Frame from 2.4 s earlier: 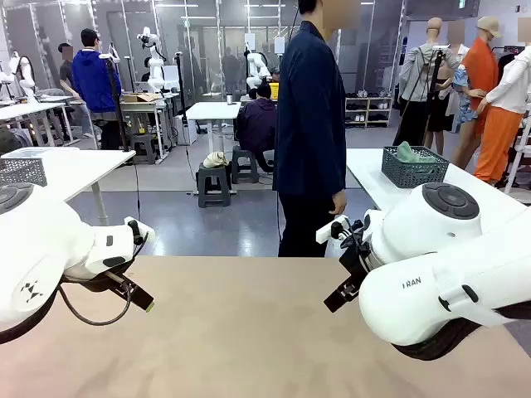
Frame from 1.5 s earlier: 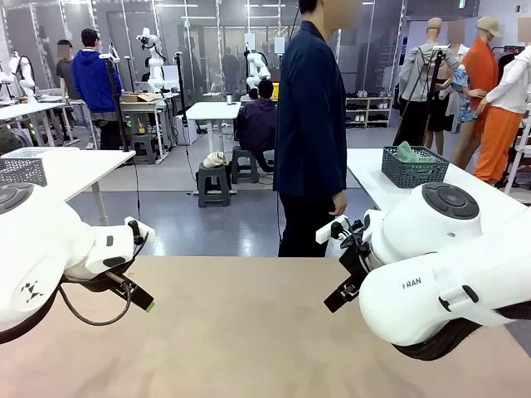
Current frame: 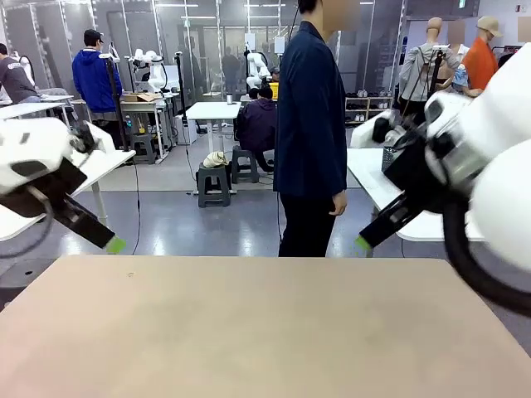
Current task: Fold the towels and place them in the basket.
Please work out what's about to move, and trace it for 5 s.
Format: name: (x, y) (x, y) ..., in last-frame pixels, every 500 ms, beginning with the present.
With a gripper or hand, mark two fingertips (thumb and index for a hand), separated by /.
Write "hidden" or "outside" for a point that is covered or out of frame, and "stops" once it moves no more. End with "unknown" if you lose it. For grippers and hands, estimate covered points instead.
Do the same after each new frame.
dark gray perforated basket: (415, 167) (415, 167) (415, 167) (415, 167) (415, 167) (415, 167) (415, 167) (415, 167) (415, 167) (413, 143) (412, 119)
green towel: hidden (410, 158) (410, 158) (410, 158) (410, 158) (410, 158) (410, 158) (410, 158) (410, 158) (407, 137) (403, 116)
hand on the left: (345, 210)/(337, 215) (345, 210)/(337, 215) (346, 208)/(338, 213) (354, 201)/(347, 206) (364, 191)/(359, 198) (375, 182)/(371, 189) (385, 172)/(382, 181) (420, 162)/(427, 172) (426, 153)/(433, 166) (423, 131)/(429, 142) (420, 108)/(424, 117)
robot's left gripper: (118, 243)/(93, 221) (72, 199)/(50, 169) (41, 197)/(20, 166) (40, 196)/(19, 165) outside outside outside outside outside outside outside
robot's right gripper: (396, 212)/(363, 238) (439, 157)/(401, 191) (454, 155)/(415, 192) (455, 152)/(416, 189) (510, 91)/(469, 125) outside outside outside outside outside outside

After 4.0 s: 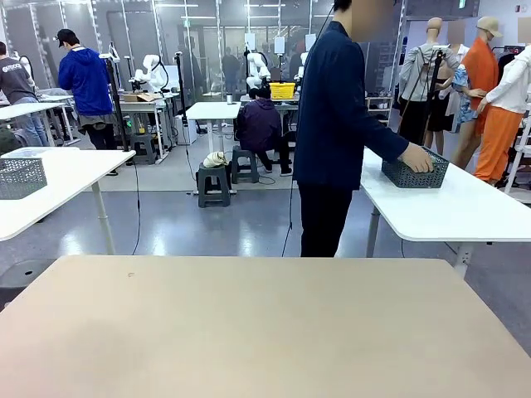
dark gray perforated basket: (415, 167) (413, 143) (412, 119) (412, 103) (416, 98) (419, 93) (415, 119) (397, 173) (446, 193) (486, 198) (486, 198)
green towel: (410, 158) (407, 137) (403, 116) (399, 111) (393, 130) (386, 148) (382, 159) hidden (382, 159) stops
hand on the left: (426, 153)/(433, 166) (423, 131)/(429, 142) (420, 108)/(424, 117) (420, 92)/(423, 100) (424, 86)/(428, 95) (427, 81)/(433, 89) (419, 105)/(427, 114) (402, 158)/(407, 164) (336, 221)/(334, 230) (300, 222)/(295, 227) (326, 214)/(320, 221)
hand on the right: outside outside outside (386, 94)/(391, 97) (389, 90)/(395, 92) (392, 85)/(399, 88) (396, 104)/(403, 107) (397, 149)/(406, 149) (426, 169)/(439, 168) (465, 172)/(480, 171) (429, 163)/(440, 161)

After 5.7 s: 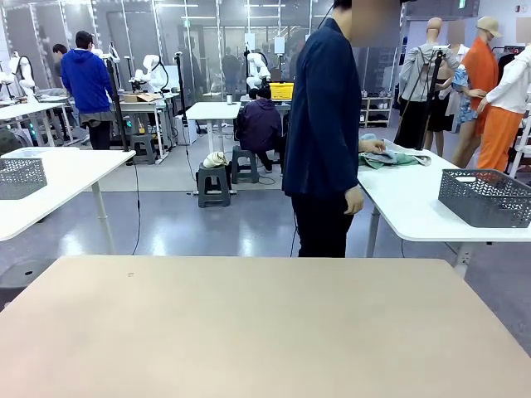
light blue towel: (378, 149) (373, 144) (368, 138) (357, 141) (338, 158) (308, 180) (259, 204) (249, 211) (246, 256) (241, 342) (240, 342)
hand on the left: (362, 203)/(355, 212) (370, 171)/(367, 179) (378, 139)/(379, 146) (369, 122)/(371, 129) (334, 129)/(335, 136) (289, 142)/(288, 148) (221, 166)/(220, 173) (186, 153)/(186, 164) (177, 174)/(172, 187) (189, 287)/(182, 299) (184, 274)/(181, 287)
hand on the right: (378, 151)/(385, 148) (370, 135)/(375, 135) (361, 120)/(366, 122) (352, 118)/(356, 123) (343, 136)/(344, 144) (329, 155)/(328, 165) (304, 168)/(301, 179) (308, 154)/(307, 165) (319, 174)/(321, 184) (309, 291)/(314, 301) (314, 260)/(322, 272)

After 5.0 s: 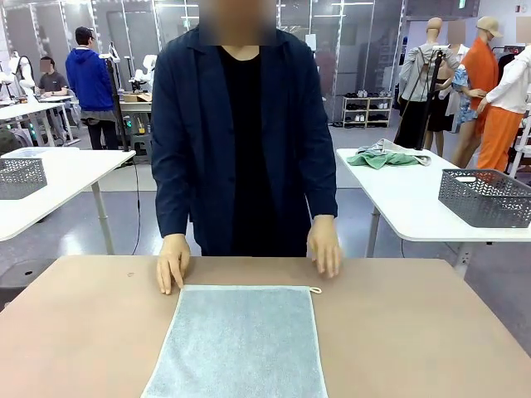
light gray towel: (397, 152) (397, 152) (397, 152) (397, 152) (397, 152) (397, 152) hidden hidden hidden (401, 136) (395, 150)
hand on the left: (184, 274)/(181, 287) (221, 260)/(218, 269) (258, 245)/(256, 251) outside outside outside outside outside outside (385, 144)/(385, 152) (385, 153)/(383, 161)
hand on the right: (314, 260)/(322, 272) (319, 241)/(326, 251) (324, 222)/(331, 231) outside outside outside outside outside outside (391, 112)/(397, 109) outside
robot's left gripper: outside outside outside outside (57, 320)/(66, 283) (56, 338)/(75, 296) (56, 339)/(75, 297) (71, 345)/(90, 302) (125, 380)/(141, 336) outside/(157, 358) outside/(162, 364)
robot's right gripper: outside outside outside (420, 131)/(401, 156) (351, 252)/(341, 285) (352, 282)/(350, 319) (351, 279)/(349, 316) (344, 286)/(343, 324) (319, 325)/(320, 366) (311, 361)/outside (312, 371)/outside

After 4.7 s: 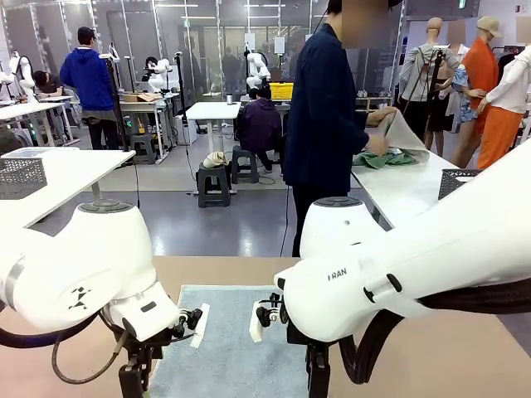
light gray towel: (401, 136) (391, 159) (398, 161) (427, 129) (417, 169) (396, 178) (392, 180) (392, 180) (393, 182) (394, 172) (394, 172)
hand on the left: (385, 144)/(385, 152) (384, 159)/(382, 167) (400, 149)/(398, 158) (440, 104)/(441, 112) (411, 160)/(407, 170) (409, 161)/(407, 171) (416, 171)/(414, 180) (422, 182)/(420, 190) (416, 190)/(413, 197) (395, 184)/(390, 192) (384, 185)/(380, 193)
hand on the right: (391, 112)/(397, 109) outside outside (410, 86)/(416, 82) (378, 143)/(382, 147) outside outside outside outside (390, 146)/(395, 151) (396, 159)/(403, 159)
robot's left gripper: outside/(160, 360) outside/(163, 368) outside/(163, 368) outside/(160, 368) outside/(162, 375) outside/(162, 379) outside/(165, 383) outside/(163, 389) (160, 396)/(161, 394) (161, 395)/(162, 393) (162, 374)/(162, 373)
robot's right gripper: (310, 367)/outside (312, 372)/outside (312, 372)/outside (315, 378)/outside (318, 388)/outside (315, 387)/outside (315, 386)/outside outside outside outside (314, 387)/(314, 389)

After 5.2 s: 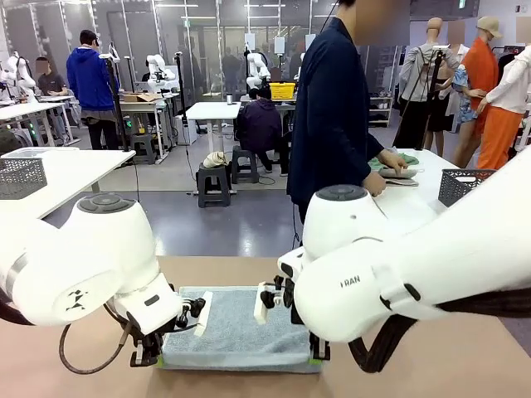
light blue towel: (240, 331) (239, 326) (238, 324) (240, 321) (241, 312) (241, 306) stops
light gray towel: (395, 177) (398, 178) (400, 179) hidden hidden hidden (415, 204) (424, 206) stops
hand on the left: (384, 187)/(379, 194) (385, 182)/(381, 189) (398, 176)/(396, 184) (401, 171)/(400, 180) outside outside outside (437, 214)/(431, 221) outside outside outside
robot's left gripper: (160, 365)/(160, 363) (162, 339)/(162, 338) (161, 341)/(162, 340) (173, 316)/(173, 314) (177, 288)/(177, 287) (182, 284)/(182, 283) (185, 283)/(185, 282) (185, 285)/(188, 274) (186, 276)/(190, 264) (141, 248)/(148, 237) (96, 257)/(105, 246)
robot's right gripper: (314, 366)/(314, 367) (312, 333)/(312, 334) (310, 333)/(310, 334) (312, 313)/(312, 314) (306, 288)/(305, 288) (304, 284)/(304, 285) (304, 287)/(304, 288) (307, 281)/(304, 293) (312, 269)/(306, 286) (327, 259)/(307, 266) (330, 272)/(303, 270)

